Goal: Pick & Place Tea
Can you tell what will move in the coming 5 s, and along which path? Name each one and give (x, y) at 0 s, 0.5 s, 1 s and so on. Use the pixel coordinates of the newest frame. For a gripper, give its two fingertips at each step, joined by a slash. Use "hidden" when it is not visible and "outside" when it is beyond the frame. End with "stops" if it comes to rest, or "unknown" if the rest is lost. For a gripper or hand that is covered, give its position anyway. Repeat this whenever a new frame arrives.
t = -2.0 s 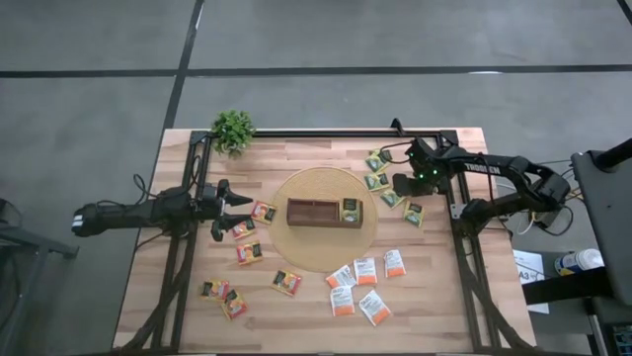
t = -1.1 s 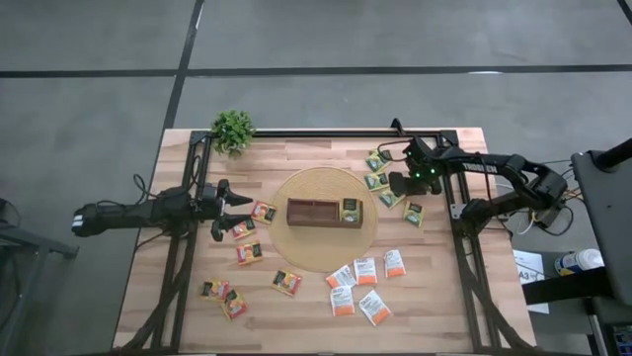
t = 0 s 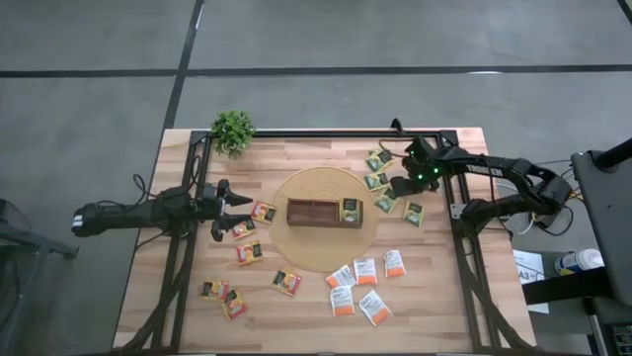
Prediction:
green tea packet: (387, 201) (378, 190) (368, 184) (356, 201) (350, 203) (349, 201) (349, 200) (350, 207) stops
robot's right gripper: (397, 196)/(397, 196) (387, 186)/(387, 186) (374, 176)/(374, 176) (360, 190)/(360, 190) (354, 194)/(354, 194) (354, 195)/(354, 194) (352, 190)/(352, 190) (354, 201)/(354, 201) (357, 205)/(358, 203) (354, 209)/(357, 197) (354, 214)/(357, 199)

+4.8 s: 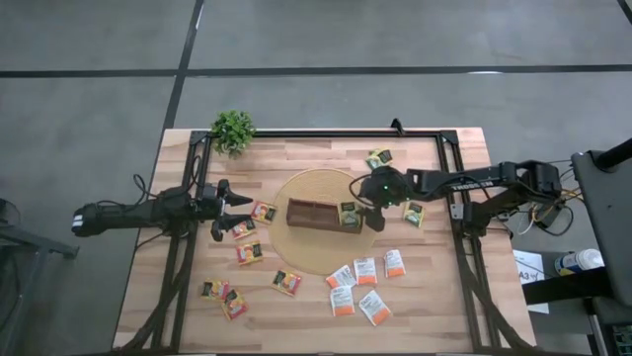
brown wooden tea organizer: (325, 216) (330, 216) (335, 215) stops
green tea packet: (349, 212) (352, 209) (356, 205) (357, 203) (358, 203) (358, 203) (358, 204) (357, 204) (361, 198) stops
green tea packet: (350, 216) (354, 212) hidden hidden hidden (362, 206) stops
robot's right gripper: (355, 212)/(357, 197) (357, 209)/(361, 195) (362, 196)/(365, 181) (356, 201)/(356, 186) (361, 199)/(361, 187) (364, 197)/(364, 188) (360, 195)/(360, 189) (359, 192)/(359, 191) (365, 187)/(365, 187) stops

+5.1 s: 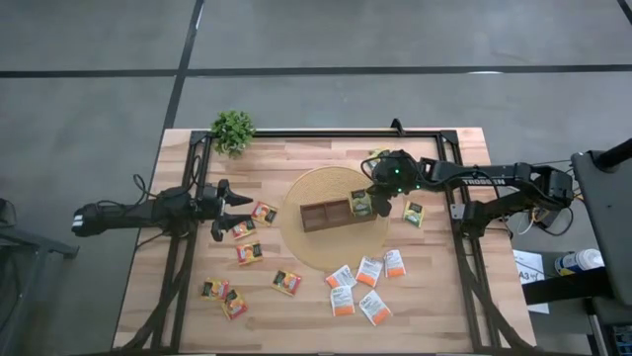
green tea packet: (414, 214) (414, 214) (414, 214) (414, 214) (414, 214) (415, 214) (417, 213) (410, 206) (382, 182) hidden hidden
robot's right gripper: (365, 192)/(366, 191) (372, 200)/(375, 191) (392, 205)/(397, 195) (403, 207)/(411, 200) (405, 208)/(415, 203) (406, 213)/(415, 207) (408, 211)/(414, 207) (404, 202)/(404, 202) (386, 175)/(386, 175) (361, 189)/(361, 189) (355, 197)/(355, 197)

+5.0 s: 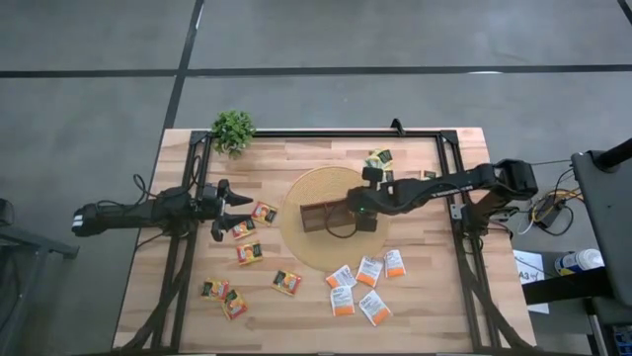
robot's right gripper: (355, 197)/(355, 197) (354, 201)/(354, 201) (355, 206)/(355, 198) (357, 204)/(358, 190) (360, 211)/(359, 198) (359, 207)/(359, 194) (356, 200)/(357, 187) (361, 197)/(363, 186) (362, 195)/(363, 184) (362, 198)/(361, 187) (362, 202)/(361, 191)

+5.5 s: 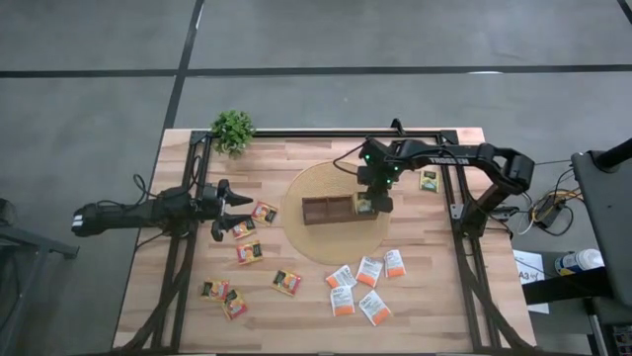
robot's right gripper: (366, 199)/(366, 196) (364, 196)/(364, 196) (364, 195)/(364, 195) (363, 197)/(363, 197) (365, 206)/(365, 199) (361, 205)/(362, 191) (363, 202)/(365, 187) (368, 182)/(373, 170) (382, 158)/(391, 154) (381, 158)/(391, 159) (381, 164)/(390, 164)

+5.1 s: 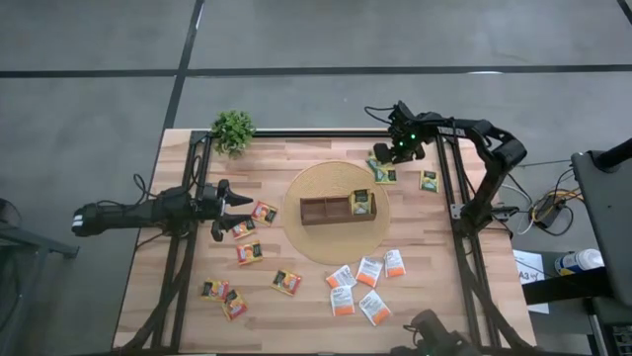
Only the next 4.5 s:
green tea packet: (378, 161) (377, 161) (376, 160) (376, 159) (377, 158) (369, 179) (365, 195) (363, 197) stops
robot's right gripper: (380, 164)/(390, 164) (380, 162)/(387, 162) (383, 161)/(385, 161) (387, 155)/(387, 155) (386, 154)/(386, 154) (379, 172)/(379, 172) (374, 188)/(374, 188) (370, 189)/(370, 189) (368, 199)/(368, 199) (369, 195)/(369, 195)

